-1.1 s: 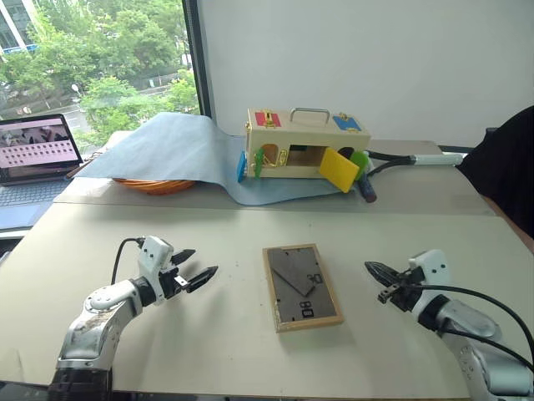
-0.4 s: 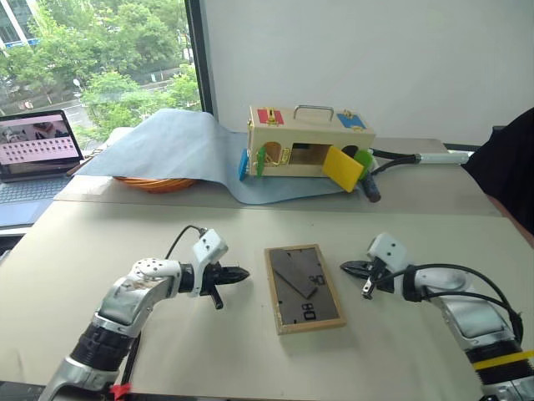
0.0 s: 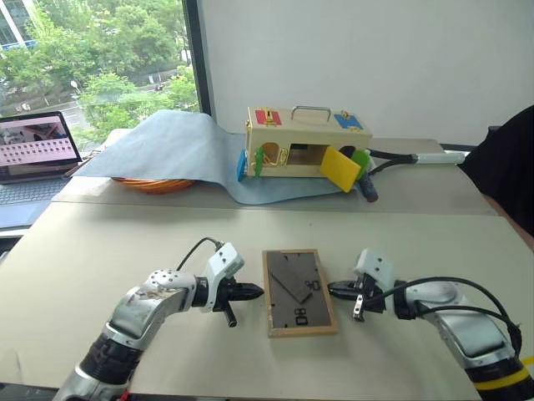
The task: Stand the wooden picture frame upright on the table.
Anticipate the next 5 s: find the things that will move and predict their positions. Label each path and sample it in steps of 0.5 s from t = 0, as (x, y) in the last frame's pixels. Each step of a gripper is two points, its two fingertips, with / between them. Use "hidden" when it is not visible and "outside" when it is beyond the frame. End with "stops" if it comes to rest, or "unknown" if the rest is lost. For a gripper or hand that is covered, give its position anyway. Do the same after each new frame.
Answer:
wooden picture frame: (299, 292) (289, 297) (286, 295) (283, 291) (279, 288) (278, 271) (279, 271) (259, 253) (260, 250) (264, 245) (269, 239)
left gripper: (264, 290)/(264, 292) (238, 278)/(239, 279) (237, 277)/(239, 275) (253, 290)/(256, 288) (270, 303)/(274, 300) (270, 287)/(274, 284) (270, 283)/(274, 280) (248, 266)/(251, 262) (248, 262)/(252, 258) (235, 251)/(240, 246) (213, 239)/(219, 236)
right gripper: (328, 290)/(328, 286) (326, 293)/(327, 290) (328, 294)/(329, 292) (323, 299)/(324, 298) (318, 305)/(319, 303) (295, 243)/(301, 234) (275, 283)/(287, 249) (325, 247)/(336, 210) (300, 236)/(304, 206) (292, 233)/(294, 215) (294, 238)/(298, 223)

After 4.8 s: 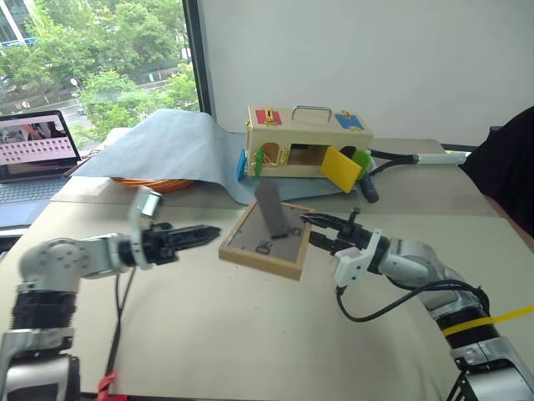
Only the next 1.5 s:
left gripper: (214, 236)/(220, 230) (210, 242)/(218, 246) (205, 248)/(215, 263) (199, 253)/(211, 276)
right gripper: (296, 231)/(300, 216) (291, 247)/(295, 235) (286, 263)/(290, 254) (279, 285)/(283, 271)

